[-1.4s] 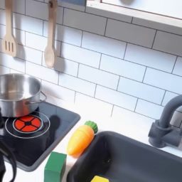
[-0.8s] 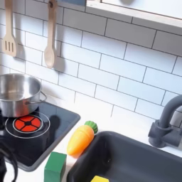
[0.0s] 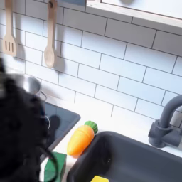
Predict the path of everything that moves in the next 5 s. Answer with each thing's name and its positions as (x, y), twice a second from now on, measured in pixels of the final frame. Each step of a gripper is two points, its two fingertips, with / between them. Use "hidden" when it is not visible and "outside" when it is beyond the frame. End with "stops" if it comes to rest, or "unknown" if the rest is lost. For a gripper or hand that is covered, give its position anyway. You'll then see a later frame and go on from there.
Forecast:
gripper: outside outside (65, 173)/(101, 181) (76, 172)/(109, 180) (75, 169)/(107, 174) (71, 172)/(101, 175) (71, 175)/(100, 178) (71, 175)/(100, 178) (71, 175)/(100, 178) (76, 171)/(104, 174) (87, 167)/(113, 168)

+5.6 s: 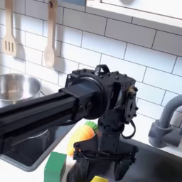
yellow pentagonal block: (100, 181) (100, 181) (100, 181) (100, 181) (100, 181) (97, 181) (98, 181) (98, 178) (97, 166) (99, 164) (102, 169)
gripper: (88, 174)/(115, 175) (83, 176)/(109, 178) outside outside outside outside (77, 181)/outside (82, 175)/(100, 177) (84, 157)/(102, 158) (86, 156)/(104, 158) (90, 163)/(109, 166)

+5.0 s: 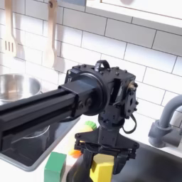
yellow pentagonal block: (102, 169) (105, 167) (111, 154) (100, 136) (93, 121) (87, 110) (78, 105) (60, 109) (45, 120) (36, 125) (32, 129)
gripper: (90, 163)/(109, 166) (93, 164)/(112, 167) (98, 148)/(118, 151) (90, 130)/(110, 132) (81, 117)/(101, 118) (76, 107)/(94, 107) (71, 97)/(88, 97) (50, 102)/(67, 102) (33, 113)/(51, 113) (25, 118)/(42, 119) (19, 128)/(38, 129)

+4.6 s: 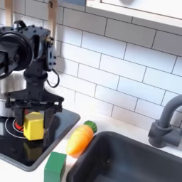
yellow pentagonal block: (34, 126) (32, 130) (30, 133) stops
gripper: (23, 120)/(41, 121) (19, 128)/(37, 130) (14, 128)/(39, 131) (12, 125)/(37, 128) (13, 124)/(38, 126) (16, 111)/(41, 112) (19, 119)/(44, 119) (23, 128)/(49, 129) (32, 132)/(58, 132) (43, 129)/(70, 130) (48, 131)/(74, 133)

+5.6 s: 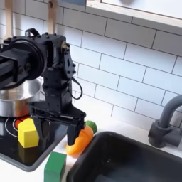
orange toy carrot: (82, 138) (82, 138) (82, 138) (81, 138) (79, 138) (78, 137) (75, 136) (74, 135) (84, 127) (92, 119) (86, 118)
gripper: (46, 133)/(70, 139) (50, 137)/(75, 142) (56, 139)/(81, 143) (61, 137)/(85, 140) (62, 137)/(85, 141) (60, 137)/(84, 141) (64, 138)/(78, 140) (65, 137)/(77, 139) (66, 131)/(73, 131) (71, 123)/(74, 123) (61, 124)/(81, 125)

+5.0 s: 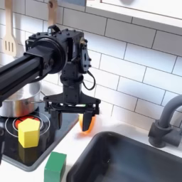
orange toy carrot: (86, 118) (82, 119) (81, 119) (82, 119) (82, 119) (80, 119) (79, 119) (80, 118) (79, 110) (70, 104) (61, 98)
gripper: (61, 124)/(81, 125) (59, 125)/(83, 126) (62, 125)/(85, 126) (66, 120)/(88, 120) (67, 120)/(88, 120) (67, 120)/(87, 121) (69, 122)/(84, 122) (69, 123)/(84, 123) (74, 113)/(89, 113) (66, 107)/(81, 107) (54, 104)/(70, 104)

